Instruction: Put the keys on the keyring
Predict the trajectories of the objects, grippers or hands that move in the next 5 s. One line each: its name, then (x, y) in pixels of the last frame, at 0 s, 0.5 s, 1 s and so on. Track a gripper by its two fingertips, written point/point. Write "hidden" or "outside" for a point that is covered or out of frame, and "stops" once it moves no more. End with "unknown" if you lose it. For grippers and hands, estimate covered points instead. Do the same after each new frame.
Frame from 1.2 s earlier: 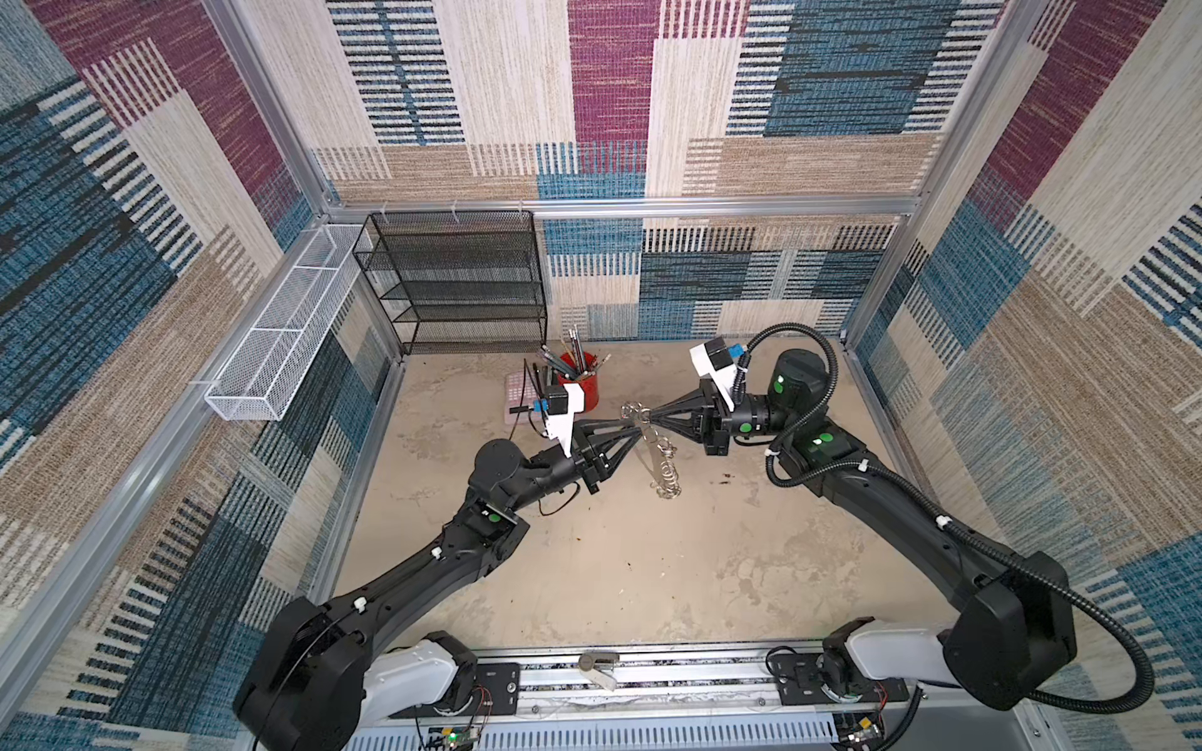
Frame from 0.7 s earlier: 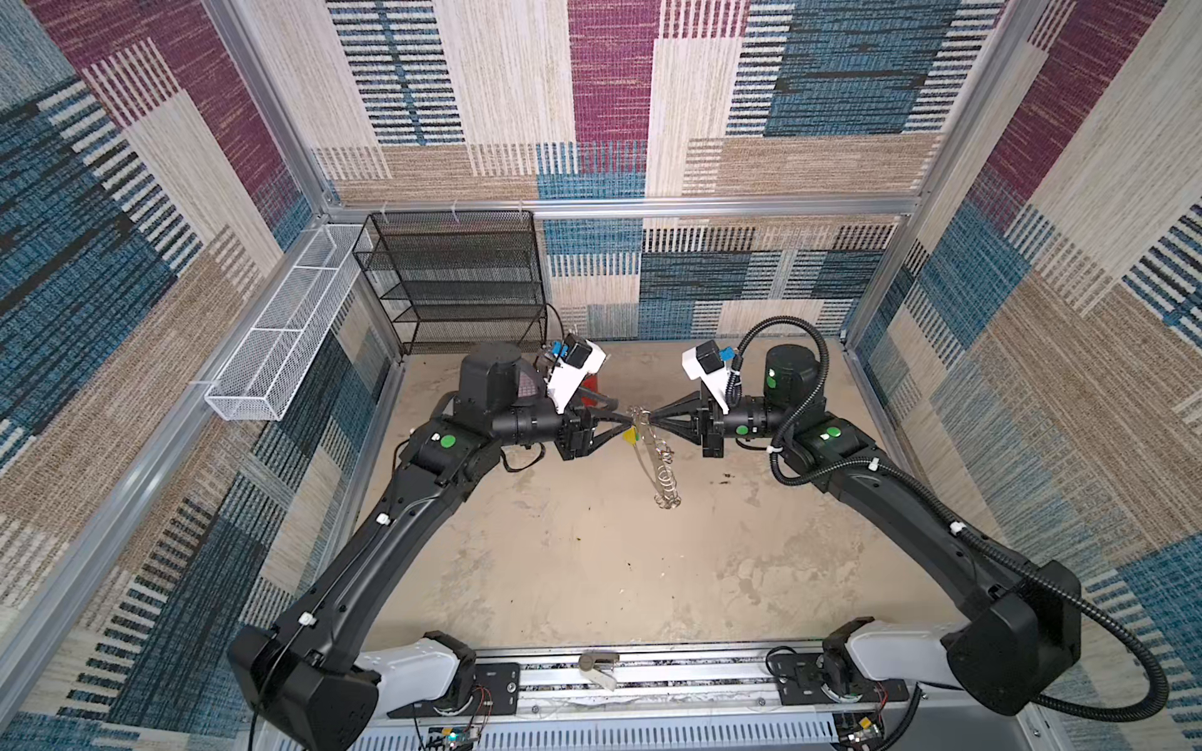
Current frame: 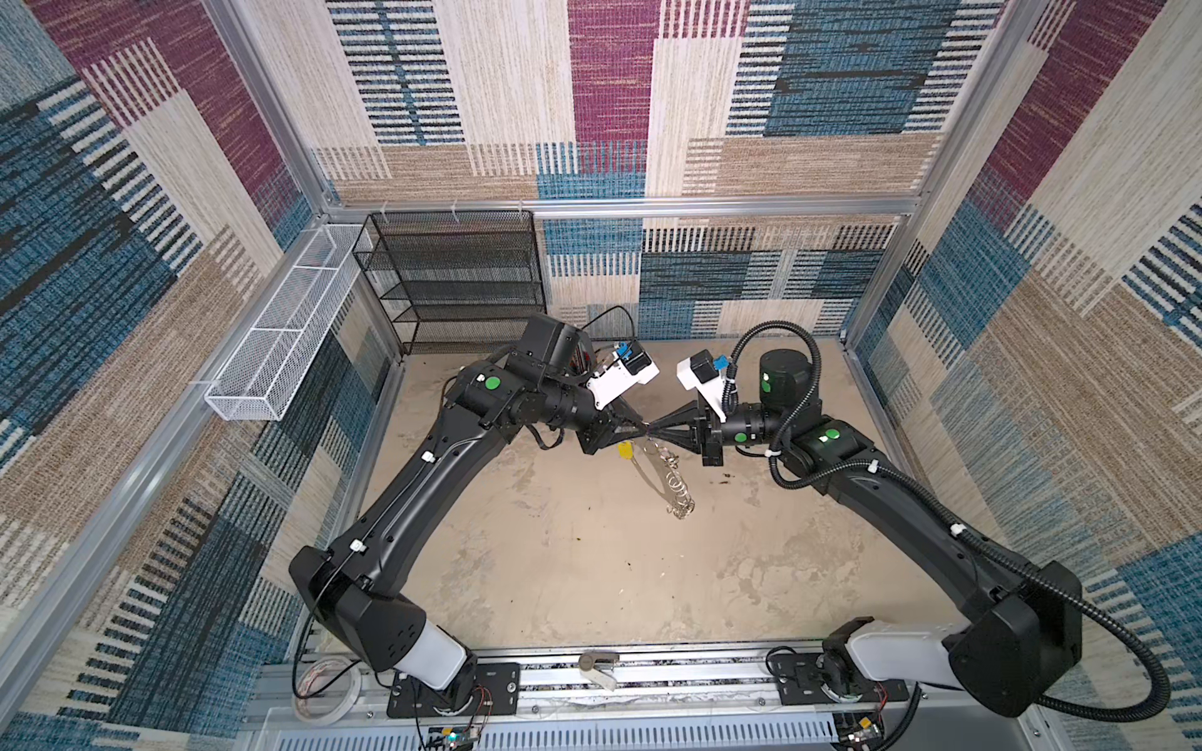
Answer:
large metal keyring: (663, 475) (641, 471) (630, 474) (636, 481) (637, 467) (637, 478) (656, 482) (664, 474) (658, 463) (656, 449) (661, 475)
red key: hidden hidden (648, 454) hidden (651, 455) (648, 456) hidden hidden hidden hidden (678, 443)
left gripper: (642, 428)/(639, 434) (646, 432)/(642, 437) (644, 432)/(643, 437) (648, 428)/(646, 435) (649, 424)/(649, 429) (656, 441)/(655, 447) (666, 444)/(665, 449) stops
right gripper: (646, 426)/(648, 432) (652, 422)/(652, 438) (657, 420)/(659, 439) (656, 420)/(656, 439) (665, 418)/(662, 439) (701, 401)/(684, 417) (702, 428)/(687, 446) (687, 447)/(679, 472) (678, 442)/(668, 466) (677, 447)/(674, 457) (678, 446)/(678, 452)

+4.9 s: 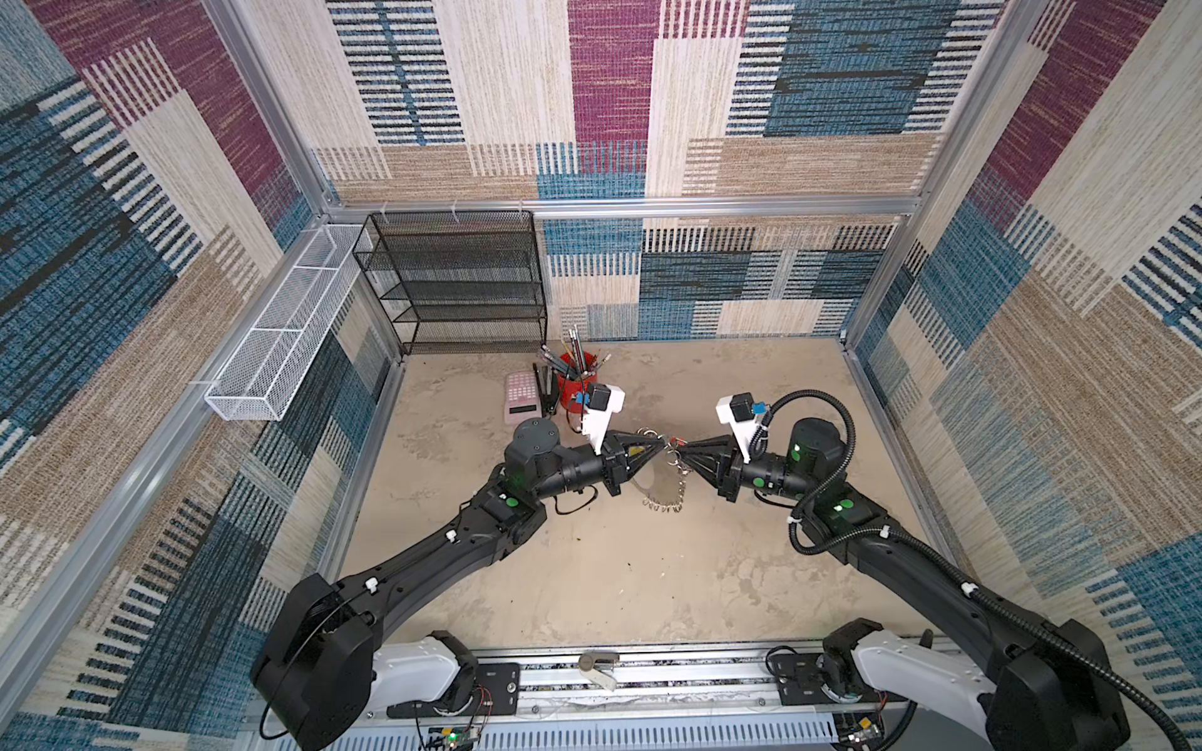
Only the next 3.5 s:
large metal keyring: (659, 473) (669, 484) (661, 486) (661, 483) (681, 493) (677, 501) stops
red key: (678, 443) (678, 443) (674, 469) (665, 473) hidden (654, 490) stops
left gripper: (665, 441)/(665, 447) (667, 445)/(667, 451) (665, 445)/(665, 451) (666, 448)/(666, 453) (661, 461)/(660, 467) (614, 446)/(610, 467) (475, 462)/(525, 463) (423, 468)/(493, 453)
right gripper: (678, 447)/(678, 452) (678, 445)/(678, 451) (686, 436)/(682, 447) (719, 417)/(694, 430) (735, 423)/(703, 431) (751, 421)/(714, 423) (769, 422)/(745, 445) (786, 433)/(809, 447)

